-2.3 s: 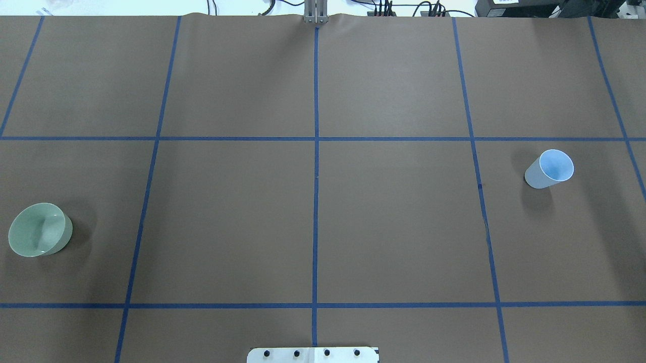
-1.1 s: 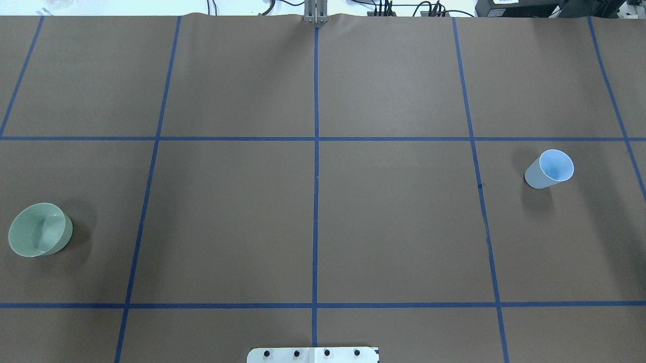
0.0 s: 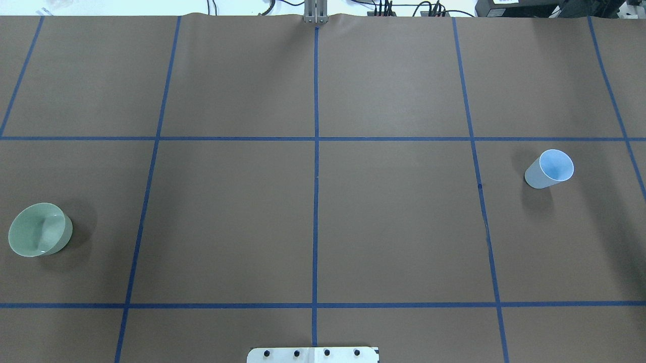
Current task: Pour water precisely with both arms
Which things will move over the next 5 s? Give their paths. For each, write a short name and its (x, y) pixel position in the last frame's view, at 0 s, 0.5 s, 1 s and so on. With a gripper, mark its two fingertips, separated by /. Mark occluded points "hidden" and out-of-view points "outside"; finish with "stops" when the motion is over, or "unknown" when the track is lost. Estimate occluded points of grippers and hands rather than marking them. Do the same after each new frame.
pale green bowl: (40, 230) (40, 230) (40, 230) (40, 230) (41, 230) (66, 222) (90, 215) (170, 179) (265, 164) (312, 167) (317, 172)
robot's left gripper: outside outside outside outside/(20, 215) (4, 221)/(35, 229) (29, 226)/(31, 227) (62, 216)/(62, 216) (147, 170)/(148, 170) (258, 159)/(259, 159) (294, 168)/(296, 168) (288, 167)/(308, 168)

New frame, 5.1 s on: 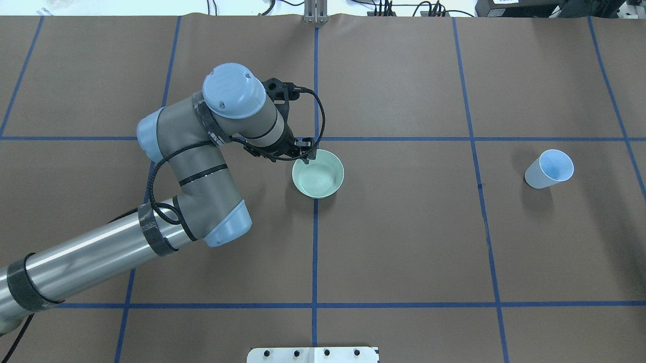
light blue cup: (549, 168) (549, 168) (549, 168) (549, 168) (549, 168) (549, 168) (551, 167) (552, 166) (556, 166) (561, 165) (555, 151)
robot's left gripper: (282, 160)/(307, 162) (203, 128)/(243, 135) (41, 93)/(79, 109) outside outside outside outside outside outside outside outside
robot's right gripper: outside outside (617, 116)/outside (553, 135)/(598, 144) (523, 159)/(566, 173) (518, 170)/(557, 185) (523, 168)/(561, 183) (522, 168)/(559, 182) (534, 163)/(571, 178) (543, 157)/(578, 172) (549, 148)/(578, 160)

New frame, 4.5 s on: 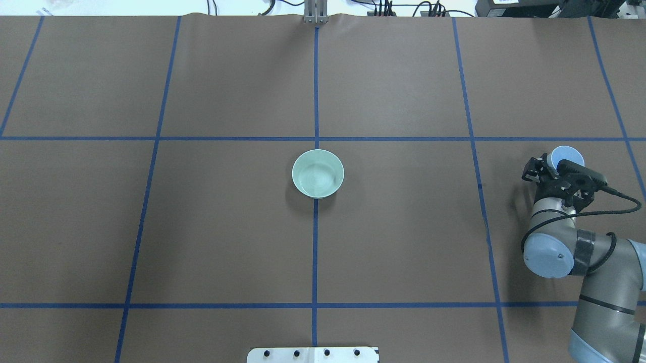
light blue cup: (561, 164) (555, 150) (542, 135) (491, 128) (432, 137) (387, 162) (356, 181) (344, 188) (344, 190) (344, 193) (345, 195)
robot's right gripper: (543, 157)/(578, 171) (549, 147)/(578, 158) (523, 129)/(554, 136) (473, 125)/(501, 127) (415, 139)/(442, 133) (371, 170)/(393, 152) (345, 193)/(362, 171) (333, 196)/(350, 174) (333, 198)/(352, 177) stops

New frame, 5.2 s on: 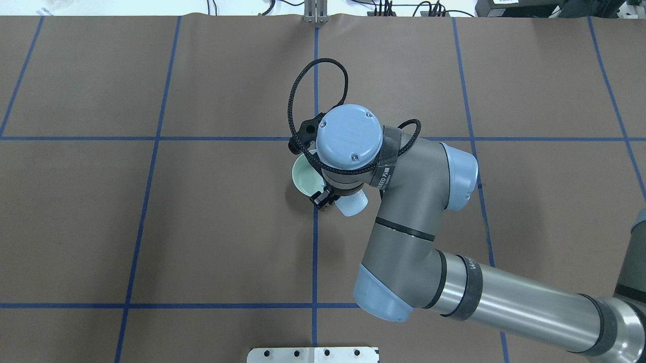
light blue cup: (345, 195) (334, 190) hidden hidden (330, 178) (327, 173) (325, 171) (321, 167) (323, 151) (337, 139) (376, 133)
robot's right gripper: (330, 200)/(353, 180) (322, 194)/(344, 175) (319, 189)/(342, 170) (322, 189)/(346, 169) (318, 185)/(341, 165) (317, 182)/(340, 160) (314, 180)/(338, 158) (314, 178)/(338, 156) (305, 160)/(330, 139) (316, 141)/(345, 125) (354, 134)/(385, 122)

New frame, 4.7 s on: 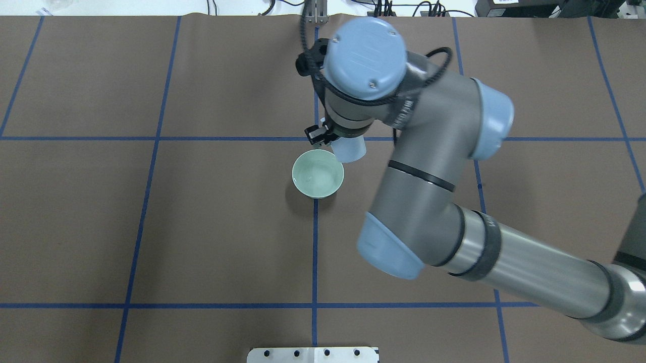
light blue cup: (346, 138) (393, 130) (461, 131) (525, 134) (554, 140) (555, 148) stops
robot's left gripper: outside outside outside outside outside outside outside outside outside outside/(9, 91) (89, 110)/(124, 114)
robot's right gripper: (327, 140)/(357, 126) (372, 131)/(403, 122) (447, 130)/(477, 123) (507, 137)/(534, 133) (536, 140)/(564, 136) (539, 138)/(575, 134) (541, 124)/(579, 118) (563, 93)/(599, 86) (604, 74)/(641, 64) outside outside

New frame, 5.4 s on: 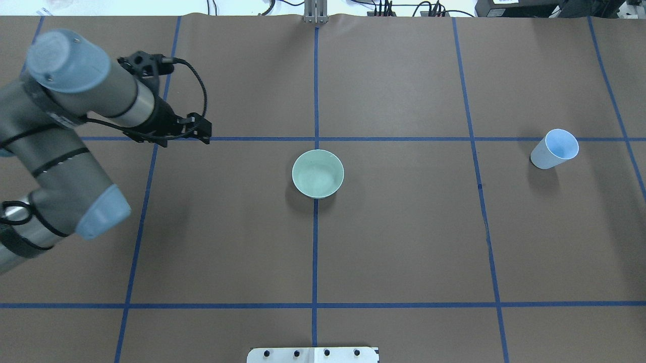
pale green bowl: (318, 173) (318, 173) (319, 173) (319, 173) (319, 173) (299, 164) (225, 164) (129, 169) (91, 172) (85, 174) (79, 175)
robot's left gripper: (173, 145)/(212, 142) (255, 171)/(292, 164) (274, 176)/(309, 169) (289, 181)/(310, 177) (299, 180)/(300, 179) (290, 165)/(290, 165) (207, 162)/(207, 162) (102, 164)/(102, 164) (59, 164)/(60, 164) (58, 166)/(59, 166) (55, 162)/(63, 166)

